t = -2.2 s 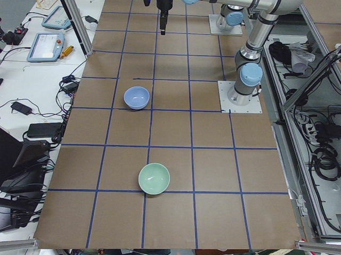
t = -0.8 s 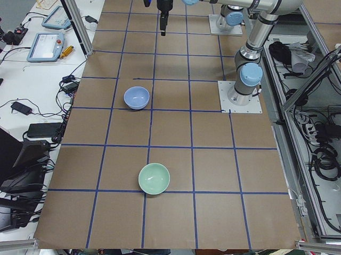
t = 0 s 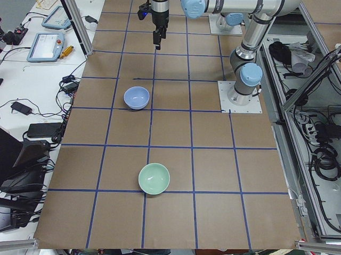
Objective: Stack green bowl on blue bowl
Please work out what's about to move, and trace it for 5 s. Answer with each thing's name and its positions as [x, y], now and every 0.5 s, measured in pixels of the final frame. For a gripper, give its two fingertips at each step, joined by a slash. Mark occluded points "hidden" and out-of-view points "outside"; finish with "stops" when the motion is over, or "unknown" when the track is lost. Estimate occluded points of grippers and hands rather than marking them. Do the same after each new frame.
robot's left gripper: [159, 49]/[164, 39] [160, 71]/[166, 59] [165, 98]/[174, 84] [166, 131]/[179, 119] [168, 153]/[184, 145] [166, 168]/[184, 165] [162, 175]/[180, 174] [161, 177]/[179, 177] stops

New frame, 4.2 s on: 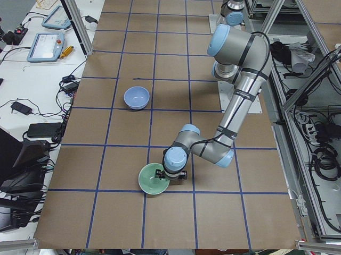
green bowl: [154, 178] [154, 178] [154, 178] [154, 178] [154, 178] [154, 178] [153, 178] [150, 172] [138, 151] [136, 128] [135, 105]
robot's left gripper: [161, 178]/[178, 179] [162, 178]/[178, 179] [162, 178]/[177, 179] [167, 179]/[171, 180] [168, 179]/[169, 179] [168, 179]/[169, 179] [168, 179]/[169, 179] [166, 178]/[167, 178] [154, 157]/[155, 157] [140, 113]/[140, 114] [142, 83]/[143, 84]

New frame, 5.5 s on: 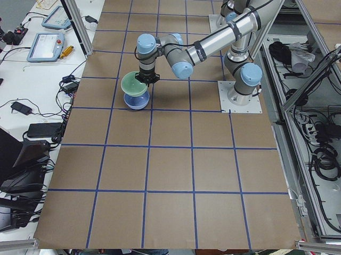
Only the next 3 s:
green bowl: [134, 84] [135, 88] [136, 93] stops
robot's left gripper: [148, 86]/[148, 86] [148, 91]/[149, 91] [148, 93]/[152, 93] [141, 84]/[156, 82] [141, 63]/[155, 57] [146, 50]/[155, 40] [155, 41]/[159, 32]

